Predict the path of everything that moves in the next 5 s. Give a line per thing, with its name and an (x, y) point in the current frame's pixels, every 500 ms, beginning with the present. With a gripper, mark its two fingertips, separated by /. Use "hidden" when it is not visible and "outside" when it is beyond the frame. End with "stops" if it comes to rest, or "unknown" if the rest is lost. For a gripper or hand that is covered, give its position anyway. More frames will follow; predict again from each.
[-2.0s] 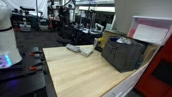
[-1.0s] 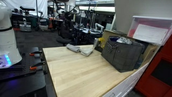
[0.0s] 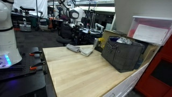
grey cloth: (73, 48) (73, 48) (73, 48) (73, 48) (73, 48) (74, 50) (76, 54) (77, 58) (77, 62) stops
gripper: (75, 39)/(72, 36) (75, 42)/(72, 39) (73, 47)/(70, 44) (73, 48)/(70, 46) (73, 48)/(72, 48) (73, 48)/(72, 48) (74, 52)/(74, 52) (75, 57)/(75, 57) (76, 60)/(76, 60) (76, 59)/(75, 58) (80, 49)/(79, 47)

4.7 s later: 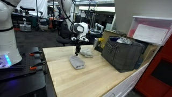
off-white cloth: (86, 53) (86, 53) (86, 53) (86, 53) (85, 52) (82, 49) (80, 47) stops
gripper: (77, 56)/(76, 54) (81, 47)/(80, 45) (84, 49)/(82, 47) (88, 52)/(86, 49) (87, 54)/(86, 52) (82, 48)/(82, 47) (80, 44)/(78, 43) (84, 39)/(81, 37) (84, 45)/(82, 43) (81, 54)/(81, 51) (78, 59)/(77, 55)

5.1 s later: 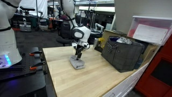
grey cloth: (77, 62) (76, 62) (75, 59) (75, 58) (74, 60) (74, 64) stops
gripper: (77, 60)/(76, 55) (74, 62)/(72, 57) (73, 60)/(72, 56) (74, 57)/(75, 53) (73, 59)/(77, 57) (73, 64)/(79, 63) (76, 61)/(84, 60) (77, 53)/(84, 52) (74, 57)/(79, 54) (74, 57)/(78, 53) (81, 63)/(83, 59)

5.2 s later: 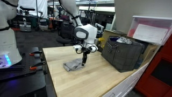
grey cloth: (74, 65) (74, 65) (74, 65) (74, 64) (74, 63) (74, 61) (73, 60) (72, 60) (72, 60) (73, 61) (74, 61)
gripper: (83, 66)/(83, 60) (79, 70)/(77, 63) (75, 69)/(73, 64) (72, 67)/(72, 66) (73, 62)/(73, 62) (71, 53)/(70, 53) (68, 50)/(67, 49) (72, 50)/(69, 47) (80, 58)/(77, 54) (82, 65)/(81, 61) (83, 66)/(83, 63)

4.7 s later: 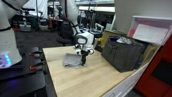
grey cloth: (73, 61) (75, 62) (79, 65) (81, 69) (81, 71) stops
gripper: (83, 66)/(82, 62) (83, 66)/(83, 64) (88, 70)/(89, 70) (85, 80)/(86, 79) (84, 76)/(89, 74) (82, 72)/(87, 68) (80, 78)/(84, 71) (82, 78)/(84, 70) (80, 75)/(82, 66) (79, 73)/(80, 64) (79, 71)/(80, 63)

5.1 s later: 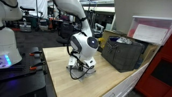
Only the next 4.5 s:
grey cloth: (81, 71) (81, 71) (81, 69) (79, 65) (78, 59) (76, 56) (72, 54) (72, 55) stops
gripper: (79, 70)/(80, 63) (79, 67)/(79, 65) (80, 61)/(80, 61) (78, 49)/(78, 49) (77, 44)/(77, 44) (77, 42)/(77, 42) (70, 40)/(69, 39) (73, 43)/(70, 39) (79, 53)/(77, 48) (76, 59)/(76, 54)

